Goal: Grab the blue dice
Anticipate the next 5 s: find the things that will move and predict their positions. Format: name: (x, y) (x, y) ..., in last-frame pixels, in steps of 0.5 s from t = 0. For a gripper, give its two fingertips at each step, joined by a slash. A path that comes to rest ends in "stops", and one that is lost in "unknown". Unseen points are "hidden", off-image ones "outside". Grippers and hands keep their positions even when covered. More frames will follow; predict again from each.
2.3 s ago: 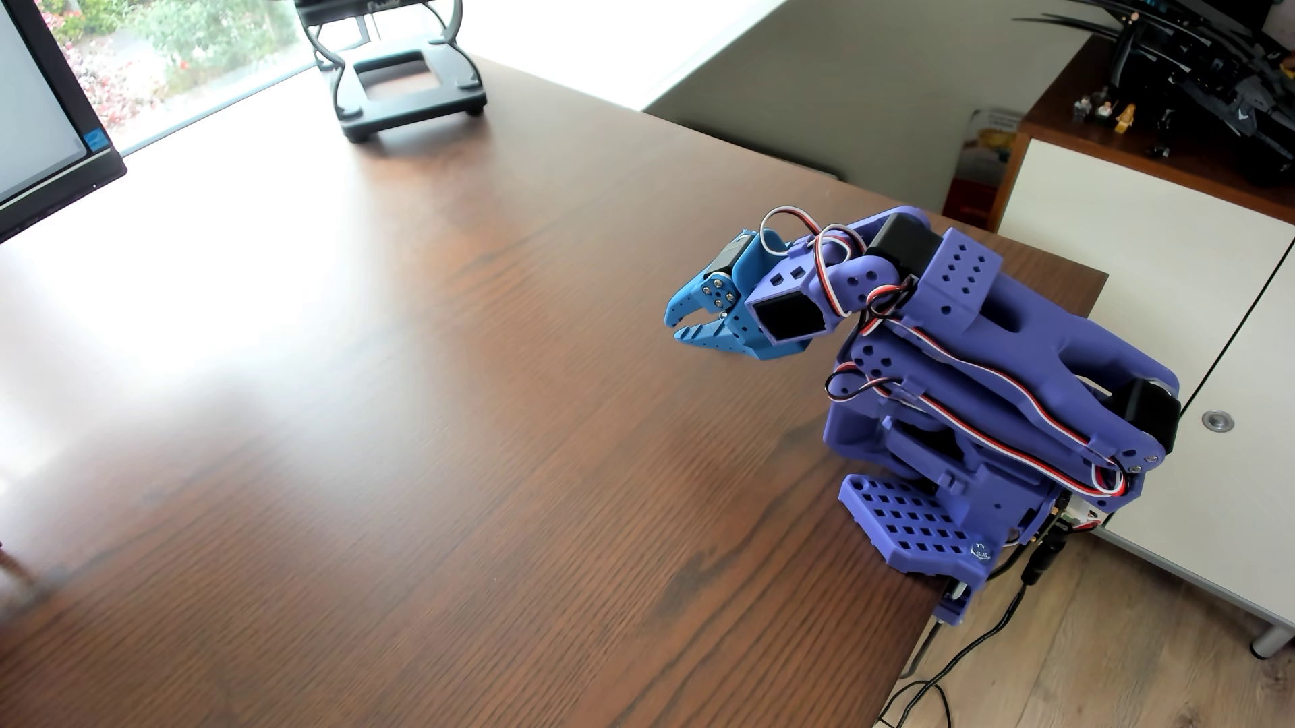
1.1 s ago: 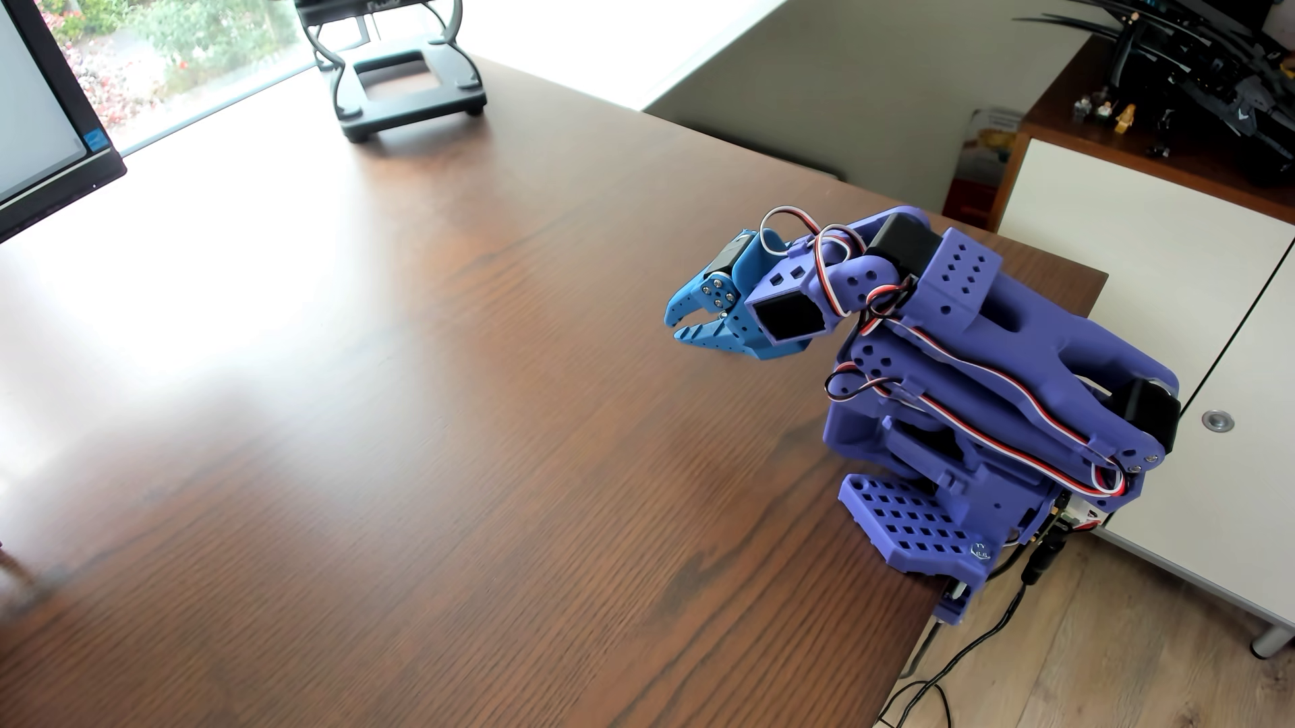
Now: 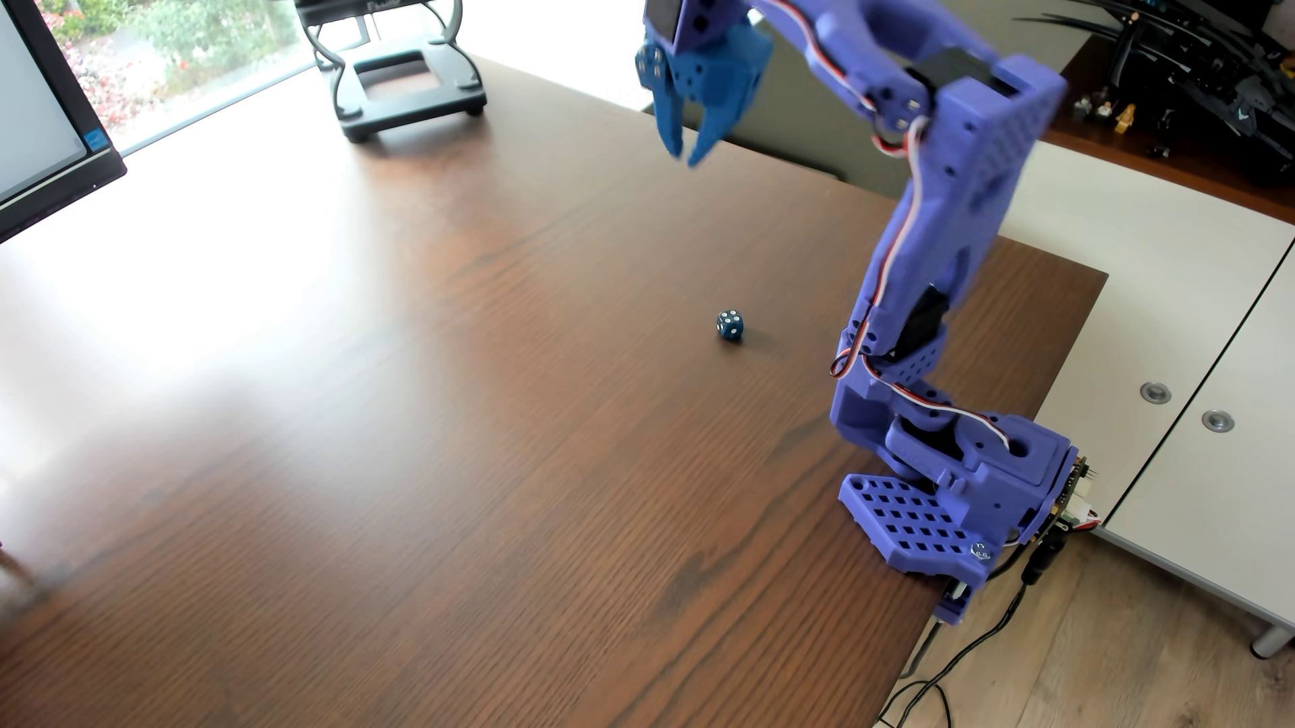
blue dice: (728, 326) (728, 326) (728, 326) (728, 326) (728, 326) (728, 326) (728, 326) (728, 326) (728, 326) (728, 326) (715, 279)
blue robot gripper: (676, 156)/(690, 166) (691, 205)/(704, 213) (706, 254)/(717, 260) (722, 301)/(732, 307) (696, 307)/(724, 317) (714, 309)/(759, 324) (708, 320)/(759, 334) (703, 319)/(757, 334) (699, 317)/(755, 332) (695, 314)/(753, 330) (686, 266)/(734, 285)

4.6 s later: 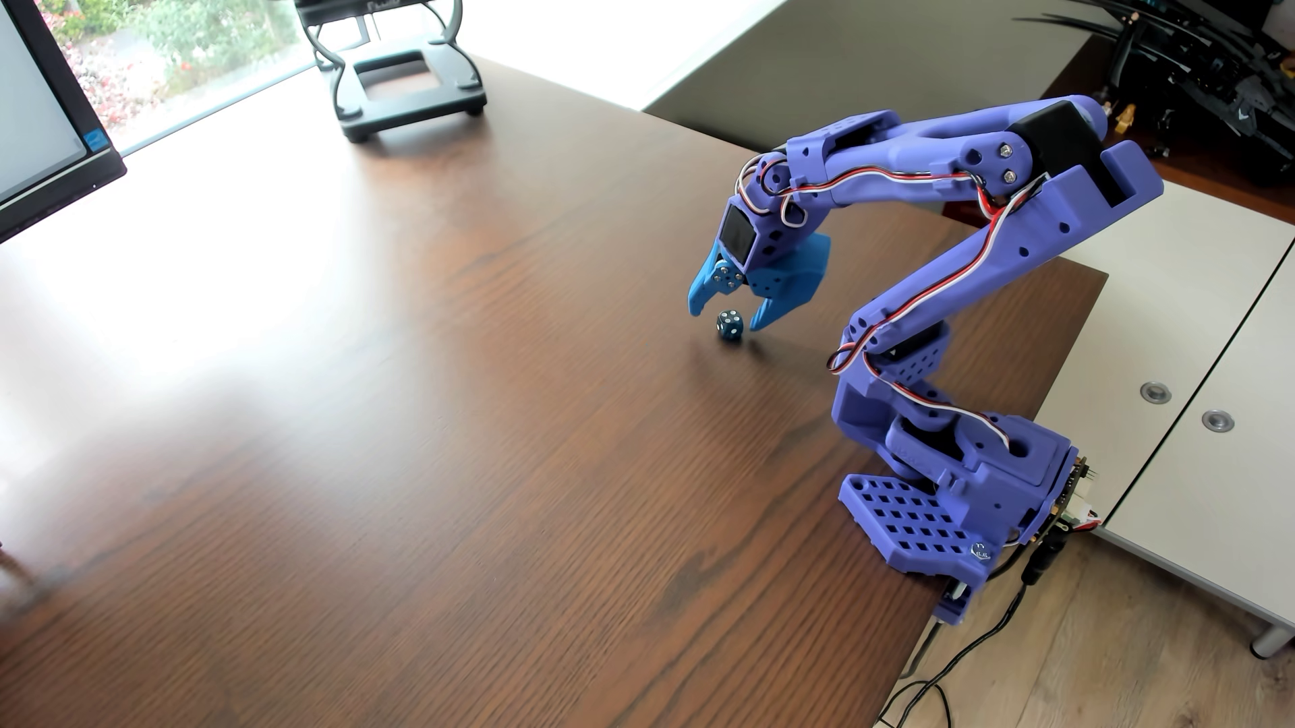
blue dice: (728, 326) (712, 267) (695, 208) (678, 150) (648, 144) (619, 139) (618, 121) (625, 101) (440, 242) (251, 244) (200, 237)
blue robot gripper: (694, 313)/(753, 330) (685, 254)/(730, 274) (675, 195)/(707, 219) (666, 135)/(684, 164) (635, 130)/(655, 159) (605, 124)/(627, 155) (605, 104)/(627, 138) (613, 81)/(635, 117) (598, 61)/(635, 117) (634, 118)/(648, 143) (668, 224)/(673, 235)

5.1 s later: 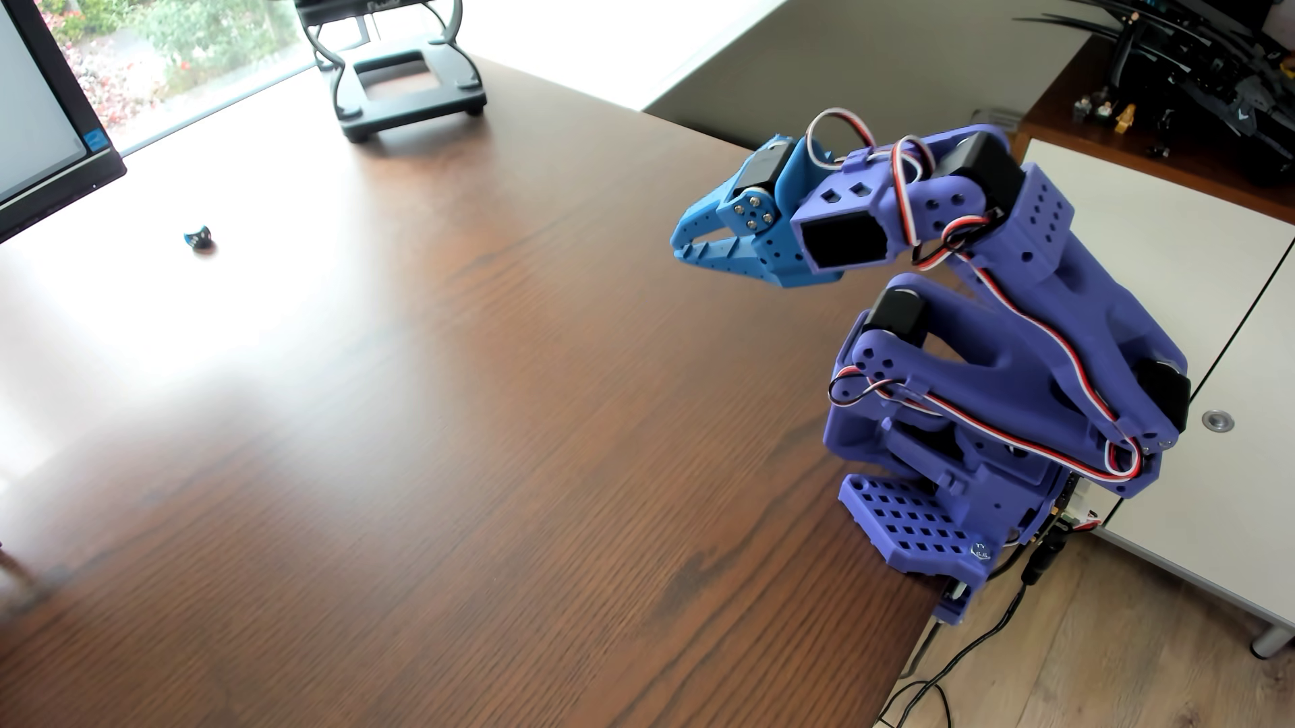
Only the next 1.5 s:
blue robot gripper: (674, 247)/(678, 257) (682, 299)/(688, 309) (694, 314)/(701, 325) (704, 326)/(712, 338)

